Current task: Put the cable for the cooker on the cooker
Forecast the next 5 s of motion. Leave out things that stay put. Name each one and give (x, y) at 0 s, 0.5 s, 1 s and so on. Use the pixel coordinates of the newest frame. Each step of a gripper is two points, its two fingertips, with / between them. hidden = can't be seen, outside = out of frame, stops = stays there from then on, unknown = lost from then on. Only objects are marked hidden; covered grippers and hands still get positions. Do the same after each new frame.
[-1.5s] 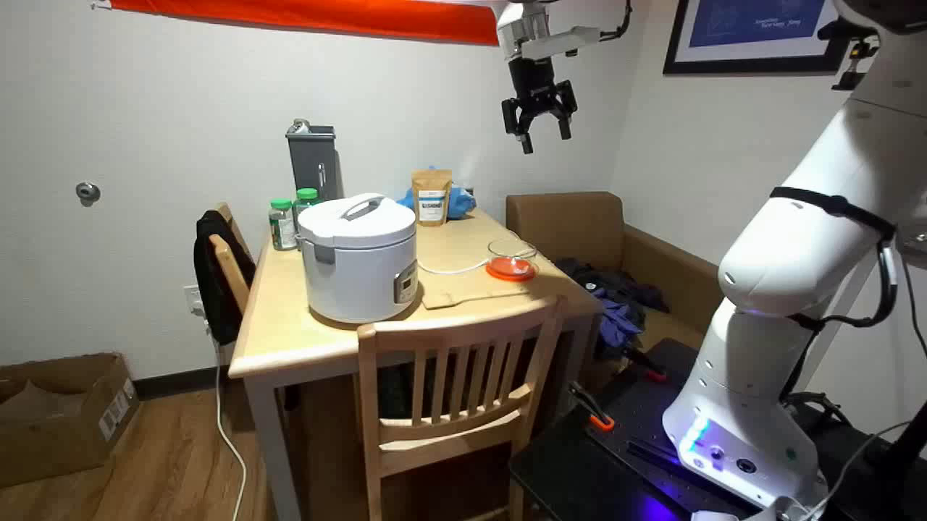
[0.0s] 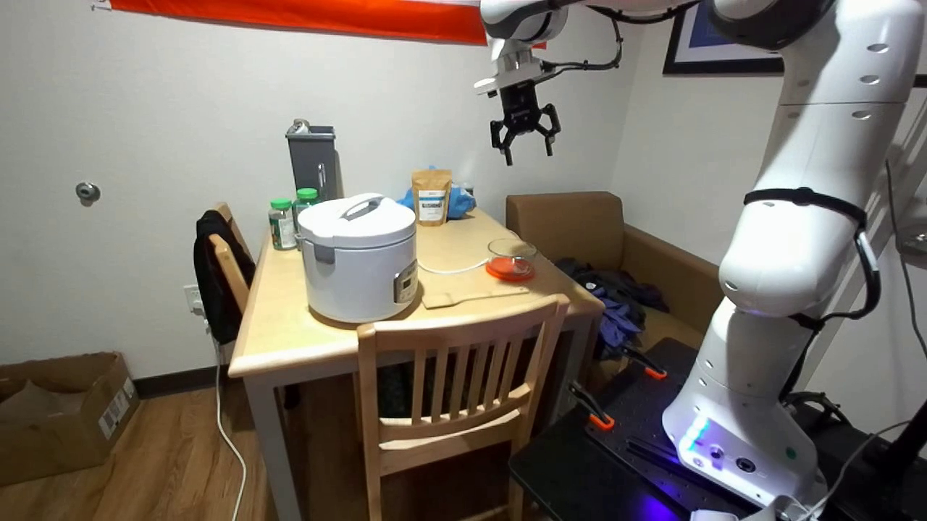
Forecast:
gripper: (548, 157)/(511, 165) (540, 156)/(503, 162) (531, 164)/(500, 170) (527, 172)/(503, 177) (549, 184)/(530, 189) (568, 191)/(549, 196) (562, 195)/(542, 200) (541, 209)/(528, 207) (534, 221)/(525, 213) (541, 225)/(536, 216) (549, 235)/(542, 227)

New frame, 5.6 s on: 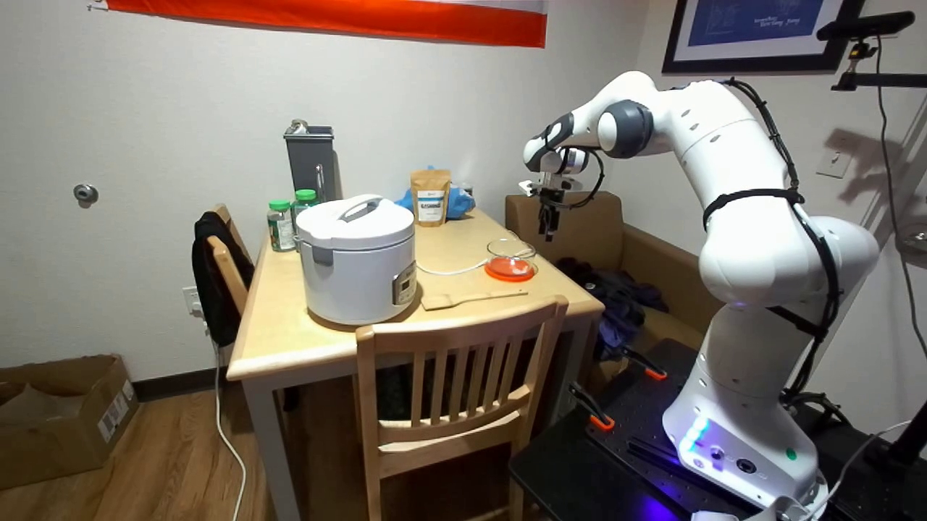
white power cable: (482, 263) (482, 263) (482, 263) (482, 263) (482, 263) (484, 260) (485, 256) (481, 242) (477, 228) (475, 218) (476, 211)
gripper: (550, 241)/(543, 234) (545, 249)/(538, 242) (544, 254)/(537, 246) (540, 254)/(535, 248) (539, 255)/(536, 251) (538, 253)/(538, 253) (538, 244)/(538, 244) (533, 215)/(532, 215) (523, 195)/(522, 194) (517, 185)/(516, 184) (521, 175)/(520, 174)

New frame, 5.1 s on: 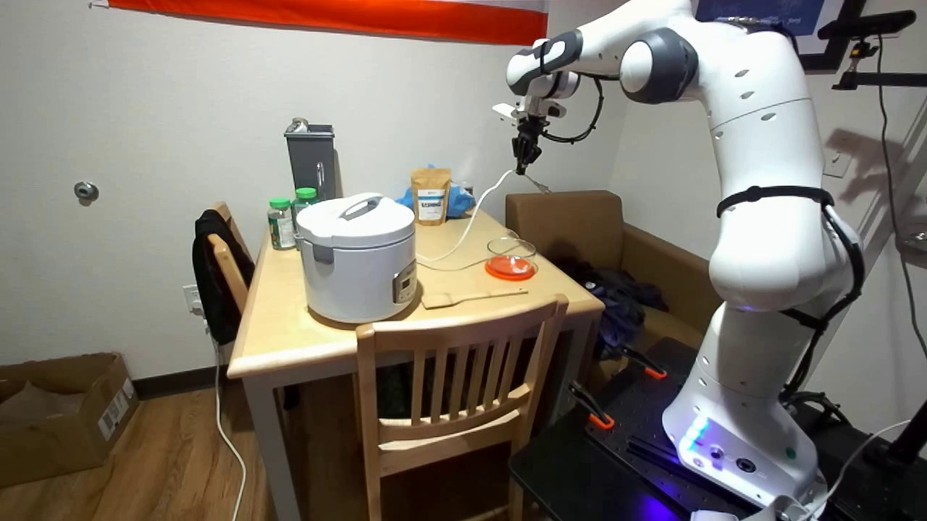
white power cable: (477, 210) (477, 213) (473, 212) (462, 206) (454, 208) (445, 210) (442, 210) (417, 208) (406, 195) (403, 186) (403, 185)
gripper: (521, 175)/(520, 174) (525, 178)/(524, 177) (521, 179)/(520, 178) (491, 164)/(490, 163) (468, 164)/(466, 163) (461, 166)/(458, 165) (456, 165)/(454, 164) (415, 152)/(412, 151) (383, 124)/(380, 123) (359, 99)/(356, 98) (357, 95)/(353, 94)

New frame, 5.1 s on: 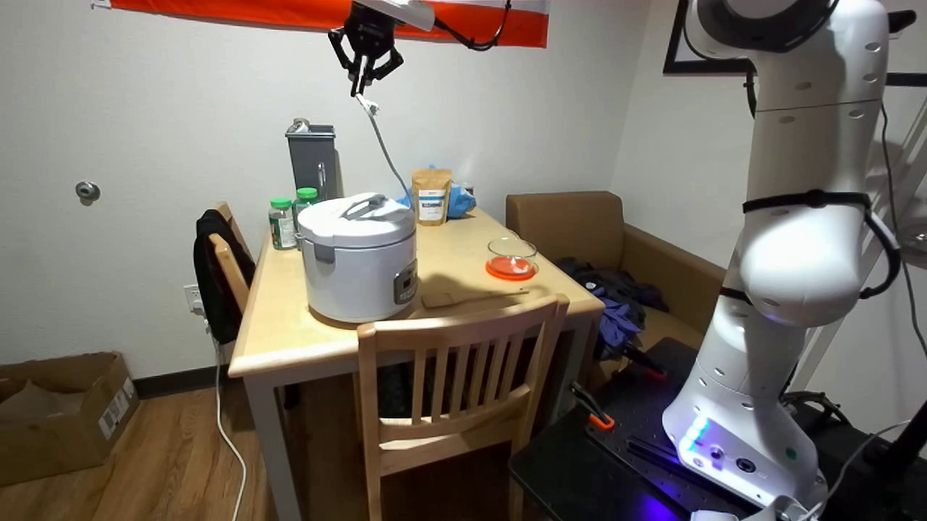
white power cable: (403, 185) (405, 182) (401, 164) (384, 145) (372, 136) (370, 146) (370, 181) (369, 207) (367, 223) (366, 238) (368, 255)
gripper: (357, 96)/(353, 95) (357, 106)/(353, 106) (328, 60)/(323, 60) (287, 18)/(281, 18) outside outside (254, 68)/(249, 68) (272, 115)/(268, 115) (294, 145)/(290, 145) (309, 175)/(305, 175) (317, 201)/(313, 201)

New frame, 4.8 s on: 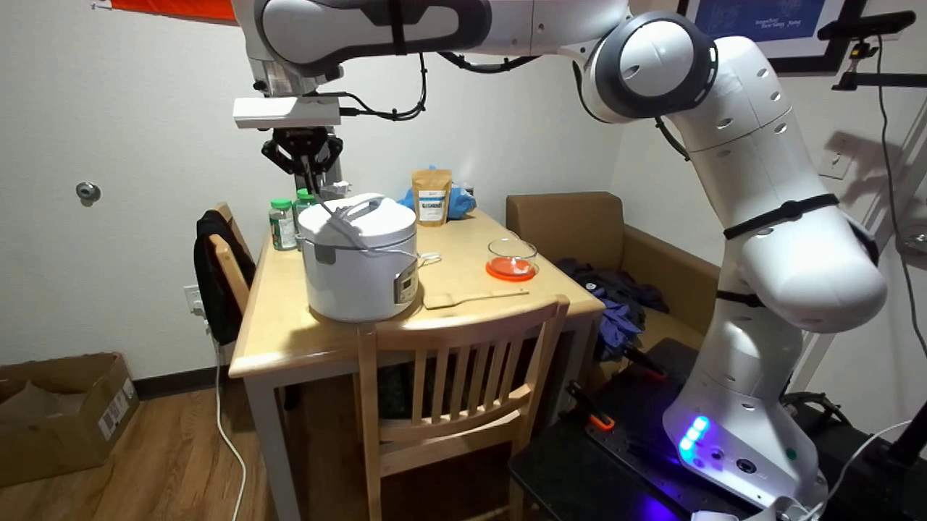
white power cable: (365, 247) (372, 264) (377, 266) (377, 266) (378, 263) (380, 257) (382, 250) (385, 257) (375, 269) (366, 271) (366, 282)
gripper: (315, 191)/(311, 191) (322, 212)/(318, 212) (331, 208)/(328, 208) (331, 211)/(327, 211) (328, 199)/(324, 200) (339, 206)/(336, 206) (343, 197)/(340, 197) (354, 204)/(350, 204) (342, 214)/(338, 213) (329, 217)/(326, 216) (339, 221)/(336, 219)

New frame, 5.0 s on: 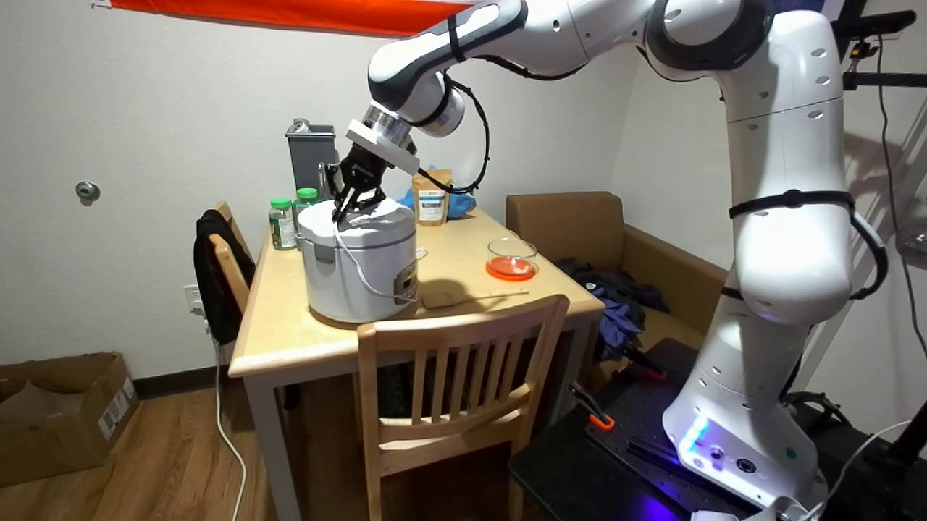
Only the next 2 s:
gripper: (339, 221)/(336, 219) (348, 211)/(345, 210) (349, 210)/(343, 207) (360, 209)/(331, 194) (379, 166)/(332, 149)

